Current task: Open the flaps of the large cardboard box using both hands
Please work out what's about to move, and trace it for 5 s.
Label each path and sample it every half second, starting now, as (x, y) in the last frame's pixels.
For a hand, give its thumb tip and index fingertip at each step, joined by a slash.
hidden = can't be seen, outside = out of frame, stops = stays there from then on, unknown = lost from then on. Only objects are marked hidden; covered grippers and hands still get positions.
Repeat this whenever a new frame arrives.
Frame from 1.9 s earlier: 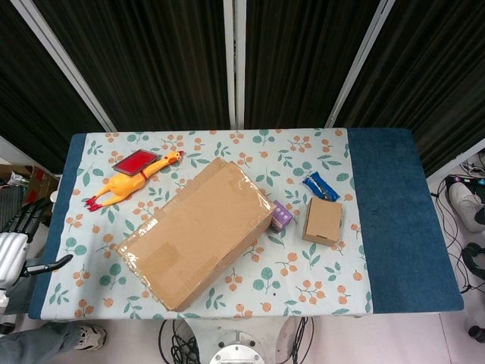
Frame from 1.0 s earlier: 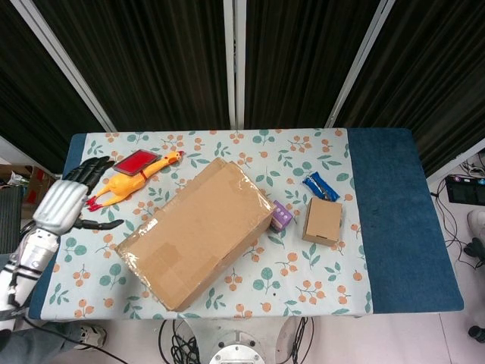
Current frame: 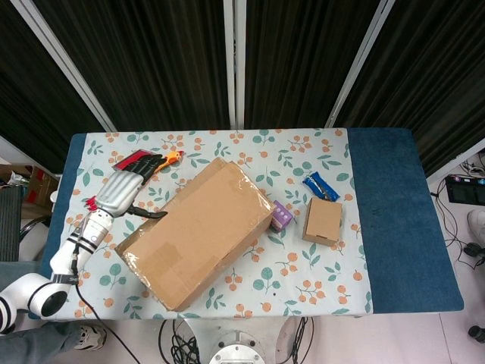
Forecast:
large cardboard box: (196, 234) (196, 234) (197, 234) (198, 236) (211, 251) (205, 244) (202, 241) (202, 241) (202, 241) (202, 241) (196, 235)
left robot hand: (167, 213)/(167, 159) (173, 222)/(182, 163) (196, 234)/(201, 174) (208, 251)/(208, 189) (217, 280)/(223, 215) (164, 235)/(153, 176) (91, 226)/(60, 176) (47, 240)/(21, 190) (34, 246)/(6, 196) (32, 246)/(3, 197) (29, 241)/(2, 195)
right robot hand: outside outside outside outside outside outside (367, 208)/(358, 159) (232, 221)/(210, 187) (211, 244)/(182, 211) (197, 236)/(167, 203) (154, 210)/(121, 175)

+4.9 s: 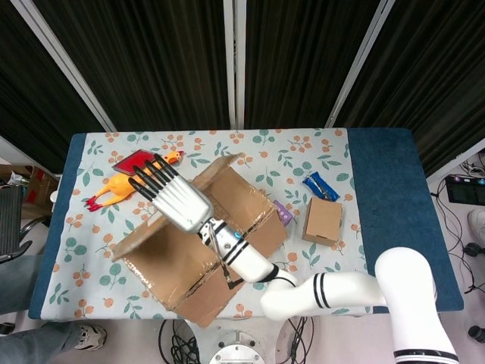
large cardboard box: (199, 240) (181, 218) (201, 241) (201, 241) (201, 241) (201, 241) (201, 241) (201, 241) (201, 239) (204, 234) (206, 232)
left robot hand: (31, 242)/(2, 196) (20, 236)/(0, 192) (23, 232)/(0, 190) (40, 234)/(16, 187) (50, 234)/(22, 186) (51, 234)/(22, 186) (48, 235)/(20, 187) (50, 234)/(21, 186) (54, 233)/(22, 183) (60, 231)/(24, 178) (73, 225)/(38, 174)
right robot hand: (161, 214)/(129, 179) (124, 193)/(89, 157) (121, 202)/(86, 168) (186, 220)/(156, 199) (215, 236)/(188, 222) (213, 241)/(191, 239) (210, 240)/(194, 246) (211, 237)/(194, 231) (224, 226)/(204, 207) (265, 202)/(242, 175) (310, 179)/(284, 147)

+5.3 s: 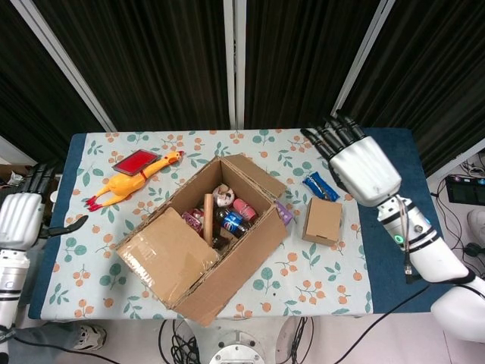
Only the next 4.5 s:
large cardboard box: (202, 239) (201, 240) (201, 240) (201, 240) (201, 241) (201, 242) (199, 242) (193, 245) (190, 247) (199, 243)
left robot hand: (87, 217)/(53, 169) (162, 219)/(157, 173) (196, 236)/(199, 212) (206, 250)/(207, 226) (206, 253)/(203, 230) (197, 249)/(189, 228) (166, 244)/(154, 229) (122, 258)/(110, 246) (91, 264)/(80, 235) (80, 258)/(68, 200)
right robot hand: (330, 168)/(301, 130) (410, 154)/(393, 111) (465, 164)/(453, 117) (473, 170)/(461, 123) (466, 171)/(453, 124) (460, 170)/(446, 123) (446, 170)/(431, 125) (417, 176)/(400, 135) (410, 195)/(392, 154) (431, 215)/(418, 175)

